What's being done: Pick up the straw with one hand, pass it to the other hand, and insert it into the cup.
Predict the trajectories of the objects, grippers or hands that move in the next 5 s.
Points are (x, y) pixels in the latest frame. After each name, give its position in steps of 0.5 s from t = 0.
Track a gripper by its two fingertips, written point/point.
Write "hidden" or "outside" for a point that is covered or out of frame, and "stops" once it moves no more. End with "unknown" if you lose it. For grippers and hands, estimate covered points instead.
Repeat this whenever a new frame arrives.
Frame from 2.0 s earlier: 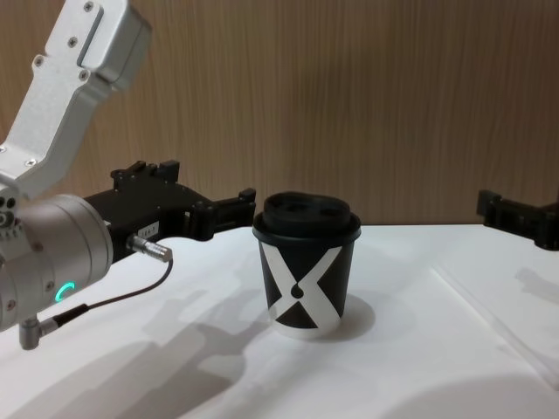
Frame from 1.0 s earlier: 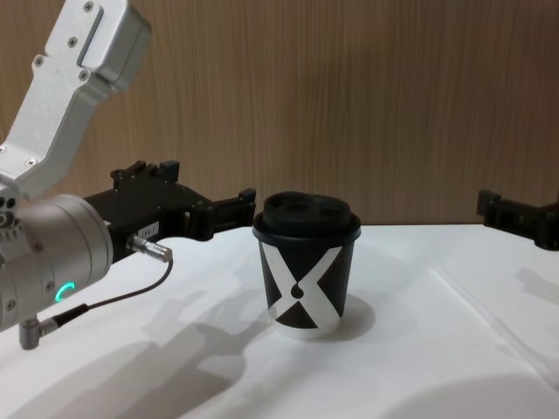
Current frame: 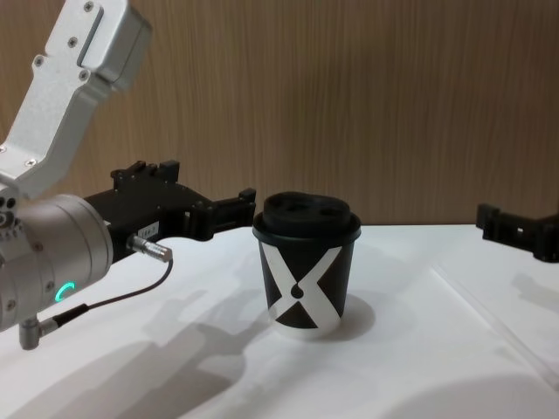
white straw: (496, 326) (496, 326) (496, 326) (496, 326) (496, 326) (494, 326) (484, 324) (475, 323) (471, 281) (472, 211) (472, 142)
right gripper: (482, 218)/(557, 210) (468, 270)/(552, 259) (467, 305)/(550, 293) (471, 319)/(553, 307) (472, 330)/(553, 317) (476, 337)/(552, 324) (489, 341)/(539, 331) (501, 345)/(526, 338) (508, 306)/(522, 301) (510, 239)/(524, 235) (513, 172)/(527, 168)

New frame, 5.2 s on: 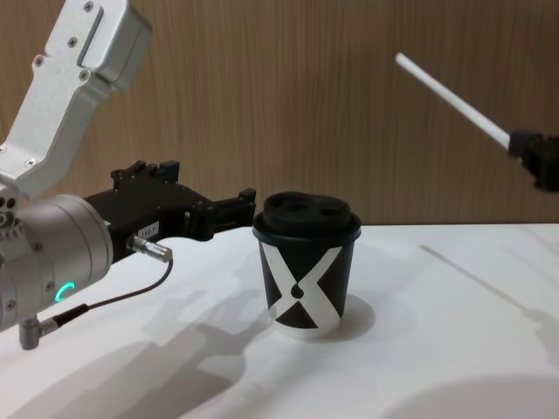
white straw: (473, 114) (439, 39) (429, 25) (390, 11) (367, 5) (357, 3) stops
left gripper: (250, 203)/(173, 171) (250, 203)/(173, 171) (250, 203)/(173, 171) (250, 203)/(173, 171) (249, 190)/(172, 160) (246, 107)/(166, 85) outside outside outside outside outside
right gripper: (514, 145)/(528, 141) (474, 67)/(486, 61) (418, 9)/(429, 3) outside outside outside outside outside outside outside outside

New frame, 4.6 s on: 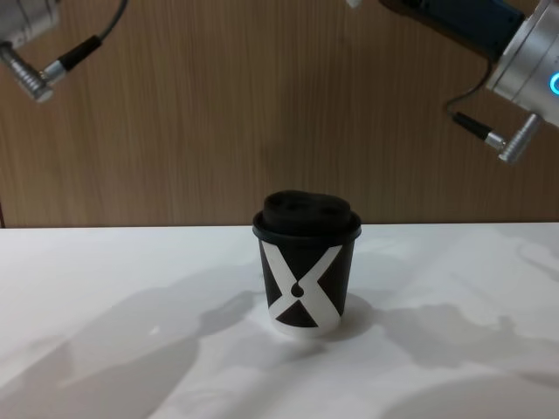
white straw: (354, 3) (354, 3) (354, 3) (354, 3) (354, 3) (350, 3) (331, 10) (306, 20) (286, 31) (286, 40) (287, 49)

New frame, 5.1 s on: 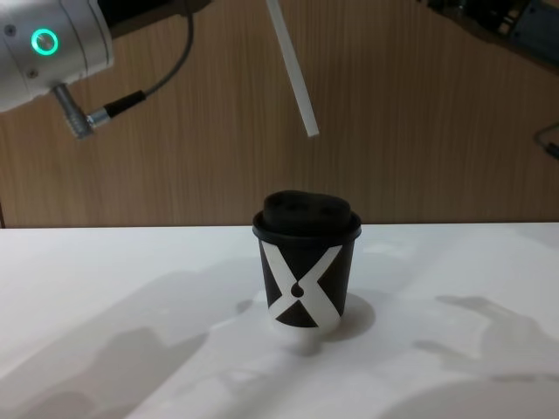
white straw: (287, 51) (298, 61) (304, 71) (308, 80) (312, 90) (313, 99) (313, 108) (316, 125) (323, 152) (330, 177) (332, 177)
left gripper: outside outside outside outside (327, 24)/(312, 25) (327, 37)/(312, 39) (327, 47)/(312, 49) (330, 63)/(315, 65) (338, 77)/(309, 80) (344, 78)/(290, 85) (336, 71)/(270, 83)

